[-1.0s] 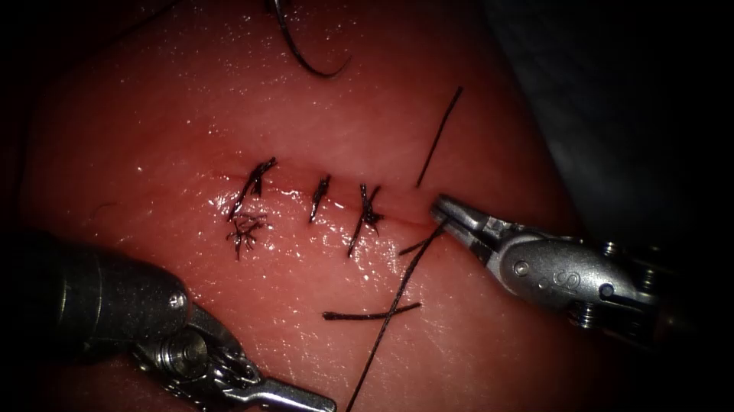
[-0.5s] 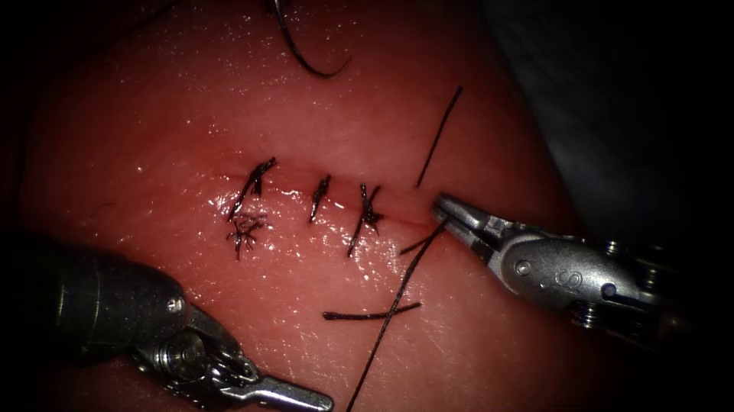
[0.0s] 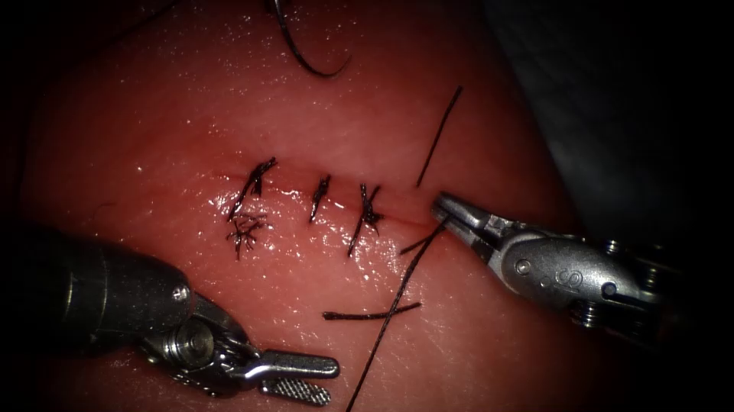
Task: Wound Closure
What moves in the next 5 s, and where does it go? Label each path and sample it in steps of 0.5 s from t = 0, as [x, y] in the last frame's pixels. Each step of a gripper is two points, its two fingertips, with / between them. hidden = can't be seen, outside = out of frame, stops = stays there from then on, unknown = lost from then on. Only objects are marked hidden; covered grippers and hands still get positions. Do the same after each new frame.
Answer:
long black suture thread: [403, 284] [403, 284] [403, 284] [396, 281] [361, 266] [327, 251] [287, 223] [272, 217] [263, 218] stops
left gripper: [338, 368]/[328, 398] [353, 373]/[335, 410] [365, 403]/[353, 410] outside outside [297, 368]/[295, 380] [267, 310]/[266, 324] [245, 275]/[244, 290] [229, 273]/[226, 288] stops
right gripper: [439, 197]/[435, 211] [439, 197]/[435, 211] [440, 194]/[435, 208] [439, 195]/[435, 208] [434, 201]/[428, 214] [428, 207]/[422, 220] [390, 230]/[385, 241] [403, 205]/[377, 278] [433, 183]/[407, 261] [474, 143]/[448, 221] [469, 114]/[444, 191]

